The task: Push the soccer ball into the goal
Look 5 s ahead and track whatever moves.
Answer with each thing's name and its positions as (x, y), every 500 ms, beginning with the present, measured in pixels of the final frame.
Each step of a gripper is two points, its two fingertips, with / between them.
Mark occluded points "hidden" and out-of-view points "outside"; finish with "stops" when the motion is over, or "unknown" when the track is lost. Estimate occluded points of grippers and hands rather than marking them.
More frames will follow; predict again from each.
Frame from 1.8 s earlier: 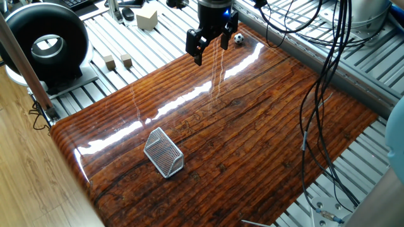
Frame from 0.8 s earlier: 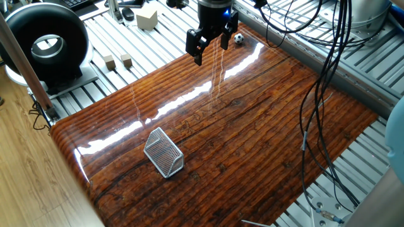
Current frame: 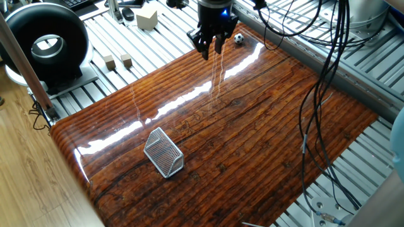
gripper: (212, 55)/(212, 55) (211, 58)/(211, 58) (212, 65)/(212, 65) (217, 67)/(217, 67) (219, 70)/(219, 70) (209, 70)/(209, 70) (204, 60)/(204, 60) (206, 52)/(206, 52) (205, 56)/(205, 56) (209, 45)/(210, 45) (222, 30)/(222, 29)

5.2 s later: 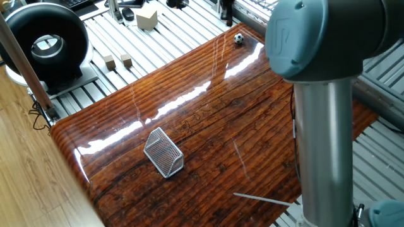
small soccer ball: (239, 38) (239, 38) (239, 38) (239, 38) (239, 38) (239, 39) (238, 41) (236, 46) (230, 54) (226, 57) (223, 58)
gripper: (229, 26)/(229, 26) (238, 25)/(238, 24) (240, 22)/(240, 22) (239, 26)/(240, 25) (238, 30)/(238, 30) (239, 32)/(239, 32) (238, 37)/(238, 36) (236, 40)/(236, 39) (234, 43)/(234, 43) (229, 47)/(229, 46) (225, 49)/(225, 49)

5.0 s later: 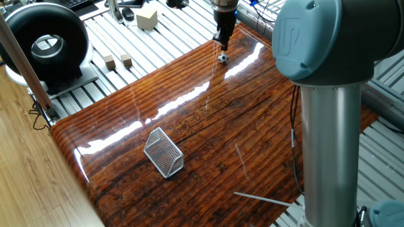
small soccer ball: (223, 58) (225, 60) (225, 60) (223, 62) (218, 71) (211, 85) (204, 99) (199, 110) (197, 117) (196, 120) (195, 120)
gripper: (224, 50)/(224, 50) (220, 54)/(220, 54) (223, 52)/(223, 51) (225, 54)/(225, 54) (221, 61)/(221, 61) (227, 60)/(227, 60) (222, 66)/(222, 66) (211, 77)/(211, 77) (202, 90)/(202, 90) (200, 100)/(200, 100) (206, 99)/(207, 99)

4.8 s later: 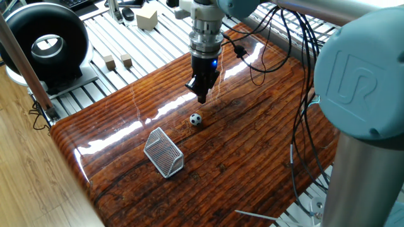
small soccer ball: (196, 120) (195, 120) (195, 120) (195, 120) (195, 120) (182, 133) (168, 148) (166, 154) (172, 153) stops
gripper: (201, 102)/(201, 101) (209, 98)/(209, 98) (206, 100)/(206, 100) (201, 106)/(201, 106) (199, 113)/(199, 113) (193, 122)/(194, 122) (185, 128)/(186, 128) (189, 127)/(189, 127) (191, 119)/(191, 119) (198, 96)/(198, 96) (199, 80)/(200, 80)

